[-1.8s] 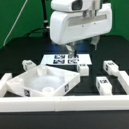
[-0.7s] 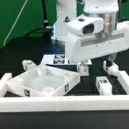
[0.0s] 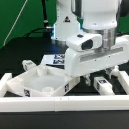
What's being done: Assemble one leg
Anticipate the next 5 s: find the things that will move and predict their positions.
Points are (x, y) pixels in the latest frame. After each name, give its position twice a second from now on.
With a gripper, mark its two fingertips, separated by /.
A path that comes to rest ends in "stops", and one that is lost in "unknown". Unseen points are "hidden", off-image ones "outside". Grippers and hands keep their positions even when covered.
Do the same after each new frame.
white table leg with tags: (103, 86) (101, 80) (93, 60) (77, 53) (63, 50) (58, 55) (53, 61) (51, 63) stops
gripper: (91, 85)/(105, 80) (93, 77)/(101, 75) (82, 53)/(90, 52) (67, 48)/(74, 47) (58, 46)/(65, 45) (45, 59)/(52, 58) (45, 60)/(52, 59) (52, 53)/(69, 51) (70, 62)/(87, 60) (72, 65)/(89, 64) (76, 68)/(89, 67)

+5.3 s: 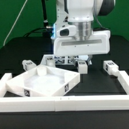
white table leg with tags: (82, 67) (76, 61) stops
white table leg with tags: (111, 68) (111, 68) (111, 68) (113, 68) (116, 68) (115, 68) (114, 69) stops
gripper: (77, 66)/(85, 65) (72, 61)/(79, 61) (72, 61)/(80, 61) (83, 55)/(100, 53) (110, 66)/(128, 64) (100, 66)/(114, 65) (107, 66)/(107, 66) (109, 59)/(109, 59) (103, 61)/(114, 59) (101, 66)/(117, 63) (104, 70)/(120, 66)

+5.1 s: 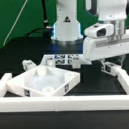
white table leg with tags: (113, 69) (109, 68) (104, 65) (103, 64) stops
white table leg with tags: (29, 66) (29, 66) (29, 66) (29, 66) (29, 66) (29, 66) (29, 66) (29, 66) (29, 66) (29, 66) (26, 66)
gripper: (105, 70)/(118, 67) (106, 68)/(114, 66) (100, 64)/(107, 63) (97, 61)/(109, 60) (79, 52)/(97, 50) (70, 53)/(89, 50) (32, 58)/(51, 55) (32, 59)/(51, 57) (24, 66)/(42, 65) (19, 75)/(36, 75) (22, 77)/(32, 77)

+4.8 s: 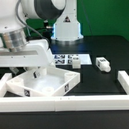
white table leg with tags: (29, 66) (20, 66) (17, 65) stops
white square tabletop: (44, 82) (49, 80) (65, 80) (81, 81) (85, 82) (99, 84) stops
gripper: (21, 77)/(34, 77) (27, 77)/(29, 77) (44, 77)/(46, 77) (56, 79)/(58, 79) (58, 81)/(60, 81) (69, 87)/(71, 87) (65, 88)/(75, 87) (62, 66)/(83, 65) (69, 61)/(89, 59) (70, 57)/(89, 56) (69, 58)/(87, 57)

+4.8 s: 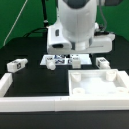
white table leg with tags: (76, 62) (76, 62) (76, 62) (76, 62) (80, 51) (92, 50) (103, 56) (109, 58) (113, 60) (122, 63) (122, 69)
gripper: (70, 57)/(89, 56) (69, 59)/(87, 58) (67, 61)/(84, 60) (70, 61)/(82, 60) (76, 48)/(84, 47) (79, 45)/(87, 45) (97, 54)/(107, 52) (103, 56)/(113, 54) (106, 54)/(116, 53) (114, 56)/(125, 55) (115, 62)/(125, 61)

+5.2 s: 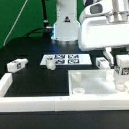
white table leg with tags: (122, 71) (124, 79) (122, 79) (121, 79) (121, 79) (123, 79) stops
gripper: (116, 66)/(126, 64) (117, 72)/(127, 71) (116, 73)/(126, 72) (113, 69)/outside (111, 71)/outside (117, 72)/outside (118, 72)/outside (122, 71)/outside (122, 71)/outside (113, 72)/outside (111, 77)/outside

